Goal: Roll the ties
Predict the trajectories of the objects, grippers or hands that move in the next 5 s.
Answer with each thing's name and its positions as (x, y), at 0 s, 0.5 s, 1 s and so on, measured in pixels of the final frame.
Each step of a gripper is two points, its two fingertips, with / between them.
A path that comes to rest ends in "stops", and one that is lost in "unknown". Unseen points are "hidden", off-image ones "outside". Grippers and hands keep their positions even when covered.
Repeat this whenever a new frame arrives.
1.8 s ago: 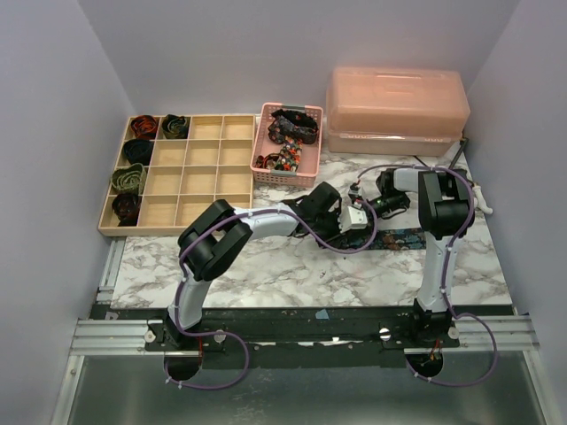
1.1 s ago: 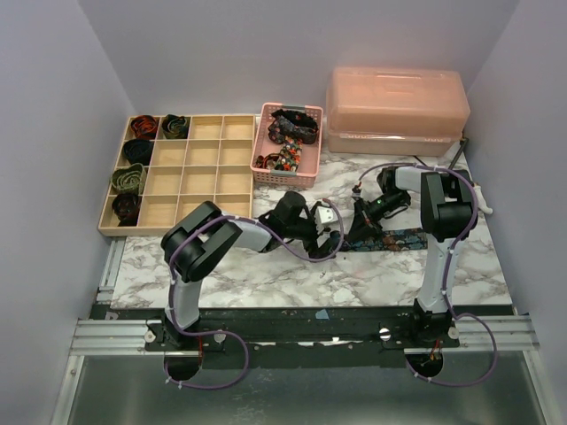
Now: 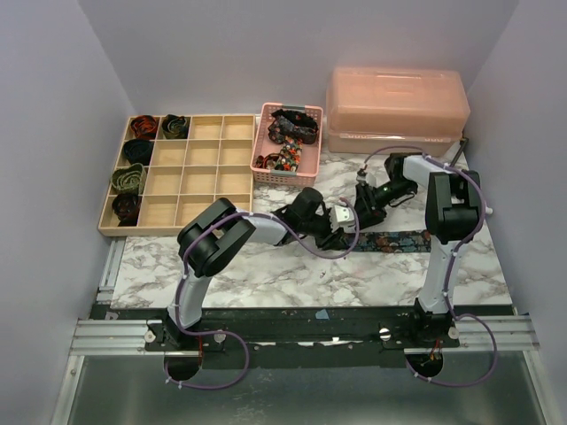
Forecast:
robot's left gripper: (342, 236)/(343, 245) (341, 235)/(343, 246) (338, 235)/(340, 246) (338, 237)/(339, 242) (339, 237)/(339, 242) (334, 232)/(337, 250) (332, 230)/(336, 248) (339, 238)/(340, 243) (338, 238)/(339, 243) (327, 230)/(330, 247) (341, 234)/(344, 247)
robot's right gripper: (348, 226)/(355, 230) (344, 240)/(345, 241) (345, 238)/(345, 238) (348, 231)/(354, 234) (344, 225)/(348, 231) (351, 241)/(351, 241) (351, 241)/(351, 241) (351, 233)/(357, 237) (351, 237)/(353, 239) (357, 240)/(357, 240) (358, 242)/(358, 242)

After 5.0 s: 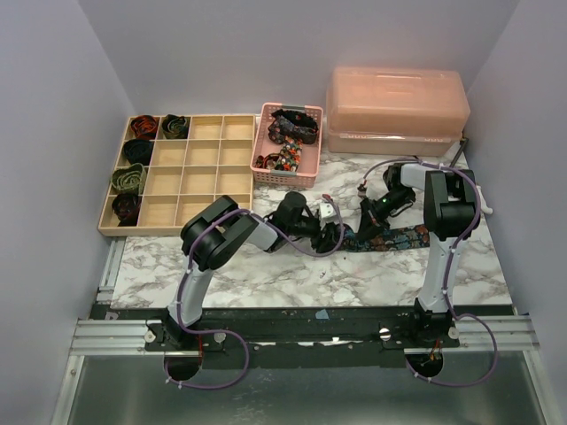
dark blue floral tie: (384, 238) (388, 238) (391, 238) (393, 238) (393, 238) (392, 237) (391, 236) (380, 234) (374, 232) stops
robot's left gripper: (342, 234)/(344, 247) (357, 233)/(359, 243) (359, 234)/(360, 241) (354, 235)/(355, 243) (353, 235)/(353, 242) (350, 235)/(350, 246) (326, 221)/(334, 247) (333, 218)/(340, 242) (338, 234)/(341, 243) (335, 232)/(337, 240) (333, 228)/(337, 244)
robot's right gripper: (358, 242)/(358, 242) (357, 242)/(357, 242) (358, 241)/(358, 241) (370, 218)/(377, 221) (360, 226)/(368, 233) (363, 236)/(363, 236) (367, 237)/(367, 237) (355, 237)/(355, 237) (345, 236)/(345, 236) (343, 231)/(350, 236) (346, 237)/(346, 237)

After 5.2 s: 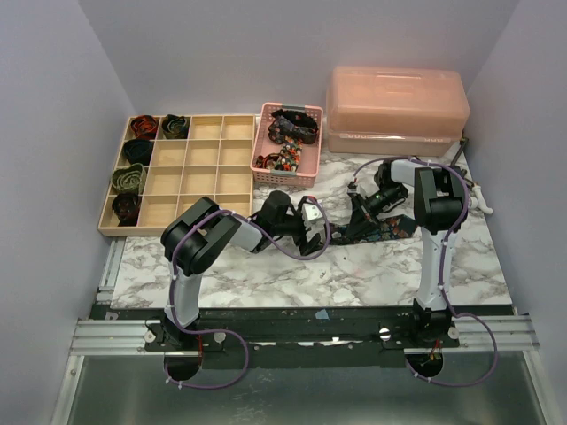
dark blue floral tie: (371, 230) (370, 229) (368, 228) (364, 228) (364, 228) (361, 228) (367, 232) (351, 228) stops
robot's left gripper: (320, 221)/(327, 247) (339, 225)/(343, 247) (338, 232)/(340, 240) (331, 233)/(333, 241) (331, 233)/(333, 241) (328, 226)/(332, 245) (339, 223)/(342, 243) (329, 229)/(332, 256) (346, 222)/(348, 246) (338, 235)/(339, 243) (334, 237)/(335, 244)
robot's right gripper: (349, 238)/(349, 238) (348, 236)/(348, 236) (346, 235)/(351, 239) (340, 227)/(347, 234) (339, 233)/(339, 233) (346, 235)/(346, 235) (348, 235)/(348, 235) (351, 239)/(351, 239) (348, 241)/(348, 241) (348, 241)/(348, 241) (348, 224)/(350, 226)

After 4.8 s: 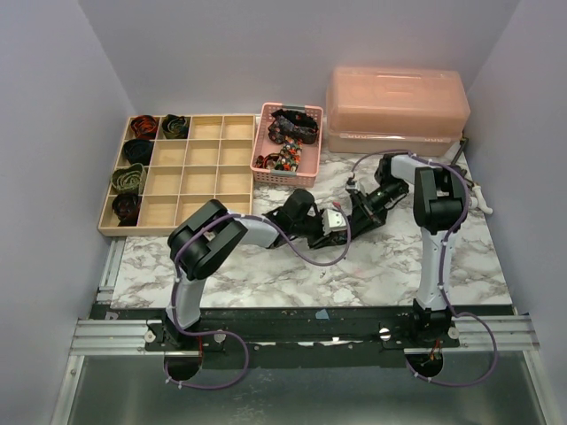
robot's left gripper: (336, 236)/(337, 243) (331, 237)/(332, 245) (321, 239)/(323, 247) (321, 238)/(323, 245) (319, 240)/(320, 247) (321, 241)/(322, 248) (321, 242)/(322, 249) (321, 240)/(322, 249) (326, 233)/(328, 251) (335, 237)/(337, 243) (331, 237)/(333, 243)
robot's right gripper: (349, 234)/(352, 237) (352, 233)/(354, 234) (357, 244)/(359, 245) (350, 207)/(352, 207) (366, 232)/(367, 232) (362, 215)/(370, 216) (334, 226)/(342, 233) (334, 234)/(334, 234) (343, 237)/(343, 237) (343, 237)/(344, 237) (357, 242)/(357, 242)

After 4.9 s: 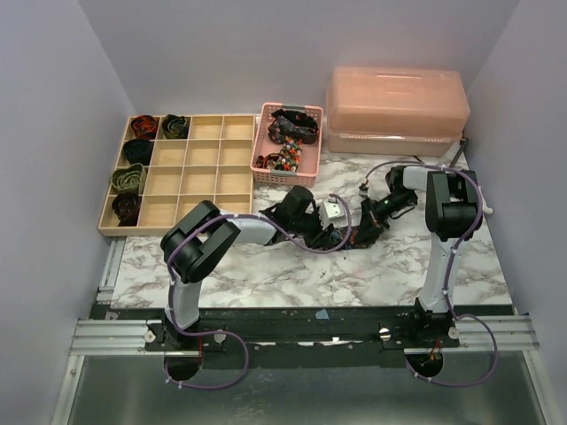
robot's left gripper: (331, 237)/(333, 243) (327, 235)/(329, 241) (329, 234)/(330, 241) (328, 233)/(330, 244) (330, 232)/(332, 248) (337, 228)/(342, 242) (339, 231)/(341, 238) (338, 228)/(340, 235) (334, 225)/(338, 243) (346, 222)/(351, 239) (348, 232)/(350, 239)
robot's right gripper: (356, 241)/(356, 241) (357, 237)/(359, 238) (341, 226)/(349, 234) (341, 235)/(341, 235) (346, 235)/(346, 235) (349, 237)/(349, 237) (351, 227)/(356, 230) (346, 225)/(351, 229) (355, 231)/(355, 231) stops

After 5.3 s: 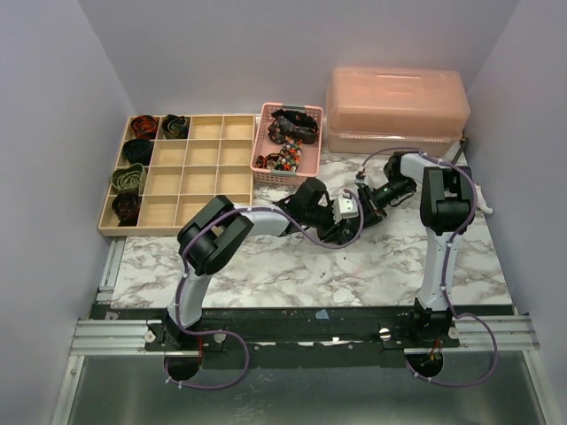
dark blue floral tie: (343, 231) (340, 232) (339, 235) (336, 236) (324, 234) (323, 231) (322, 231) (322, 233) (322, 237) (327, 238) (328, 238)
robot's left gripper: (345, 232)/(346, 240) (339, 235)/(340, 242) (338, 236)/(339, 244) (333, 230)/(335, 238) (323, 229)/(326, 237) (325, 231)/(326, 239) (325, 230)/(326, 238) (321, 229)/(324, 235) (322, 234)/(324, 241) (326, 232)/(329, 240) (327, 232)/(329, 240)
robot's right gripper: (353, 228)/(355, 230) (356, 218)/(357, 218) (353, 235)/(353, 235) (356, 242)/(356, 242) (355, 237)/(360, 239) (338, 213)/(339, 214) (331, 226)/(331, 226) (335, 235)/(335, 235) (338, 243)/(338, 243) (343, 225)/(351, 228) (340, 228)/(354, 242)

